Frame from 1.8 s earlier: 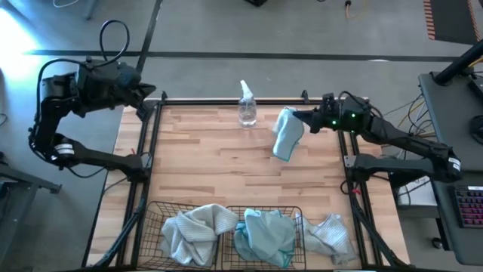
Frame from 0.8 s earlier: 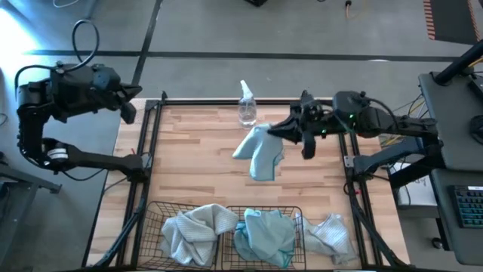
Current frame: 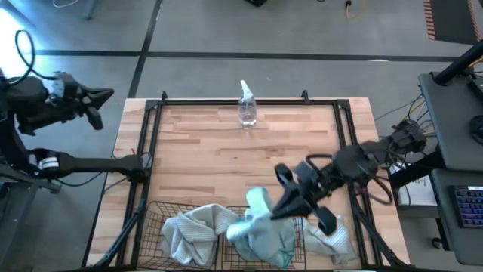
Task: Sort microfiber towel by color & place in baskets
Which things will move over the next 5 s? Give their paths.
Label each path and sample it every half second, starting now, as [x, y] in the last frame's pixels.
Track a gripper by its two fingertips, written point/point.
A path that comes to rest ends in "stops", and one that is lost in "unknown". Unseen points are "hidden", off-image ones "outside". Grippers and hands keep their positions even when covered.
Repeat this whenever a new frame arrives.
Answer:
light blue microfiber towel: [257, 222] [264, 238] [267, 226] [267, 228] stops
robot's left gripper: [116, 91]/[116, 91] [103, 95]/[103, 95] stops
robot's right gripper: [269, 217]/[269, 216] [267, 222]/[267, 221] [271, 219]/[271, 219] [274, 224]/[274, 223] [275, 228]/[275, 228] [277, 231]/[277, 231] [280, 228]/[280, 228] [273, 233]/[273, 233] [272, 233]/[272, 233] [268, 229]/[268, 229] [267, 228]/[267, 226]

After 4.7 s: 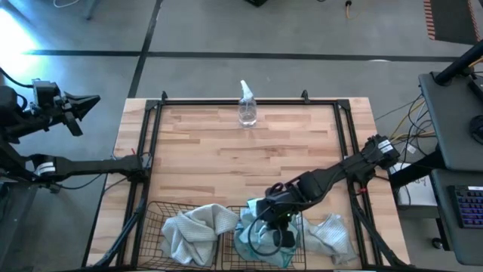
robot's right gripper: [267, 229]/[267, 229] [267, 230]/[266, 224] [286, 250]/[286, 242] [297, 256]/[297, 249] [320, 243]/[320, 235] [326, 241]/[327, 232] [329, 250]/[330, 241] [329, 248]/[330, 239] [326, 249]/[328, 239] [330, 248]/[332, 238] [330, 252]/[332, 242]

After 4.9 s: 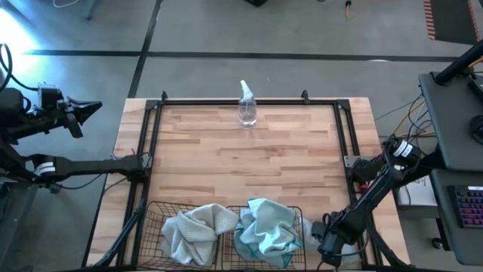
gray microfiber towel: [328, 240] [328, 240] [328, 240] [326, 243] [319, 247] [305, 246] [283, 231] [251, 207] [225, 210] [204, 213] [200, 222]
robot's left gripper: [105, 104]/[105, 104] [113, 106]/[113, 106] [115, 102]/[115, 102] [113, 102]/[113, 102] [108, 103]/[108, 103] [108, 109]/[108, 109] [107, 123]/[107, 123] [101, 122]/[101, 122] [104, 121]/[104, 121] [104, 119]/[104, 119] [104, 116]/[104, 116]
robot's right gripper: [331, 252]/[333, 242] [327, 249]/[329, 240] [327, 246]/[328, 245] [325, 252]/[325, 252] [310, 256]/[310, 256] [291, 250]/[291, 250] [271, 219]/[271, 219] [242, 201]/[242, 201] [217, 203]/[217, 202] [197, 216]/[198, 216] [188, 232]/[188, 232]

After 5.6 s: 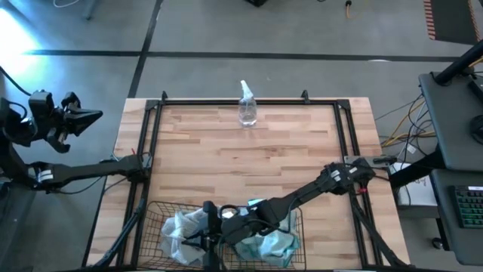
robot's right gripper: [183, 240]/[183, 240] [182, 243]/[182, 242] [182, 245]/[182, 237] [185, 237]/[186, 226] [195, 229]/[196, 218] [211, 221]/[211, 209] [237, 206]/[236, 194] [263, 196]/[262, 184] [276, 189]/[273, 177] [293, 180]/[289, 167] [310, 172]/[305, 159]

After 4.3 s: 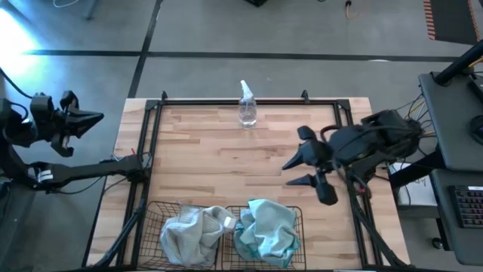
robot's left gripper: [106, 116]/[106, 116] [106, 117]/[106, 117] [76, 116]/[76, 116] [62, 124]/[62, 124] [56, 128]/[56, 128] [56, 129]/[56, 129] [56, 129]/[56, 129] [56, 129]/[56, 129] [57, 129]/[57, 129] [61, 131]/[61, 131] [64, 133]/[64, 133]
robot's right gripper: [286, 184]/[283, 171] [302, 177]/[297, 163] [319, 169]/[313, 156] [320, 171]/[315, 158] [315, 176]/[310, 165] [315, 179]/[310, 169] [311, 183]/[307, 174] [311, 185]/[307, 175] [315, 180]/[310, 170] [323, 176]/[318, 167] [323, 176]/[318, 167]

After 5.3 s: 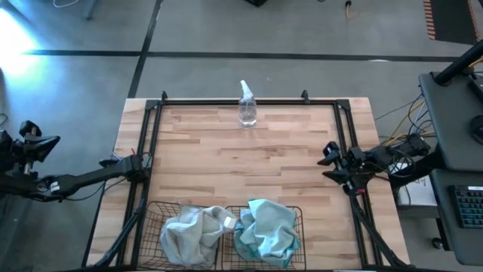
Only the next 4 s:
robot's left gripper: [61, 138]/[61, 138] [60, 145]/[60, 145] [98, 141]/[98, 141] [135, 138]/[135, 138] [164, 137]/[164, 137] [177, 139]/[177, 139] [181, 140]/[181, 140] [185, 139]/[185, 139] [186, 136]/[186, 136]

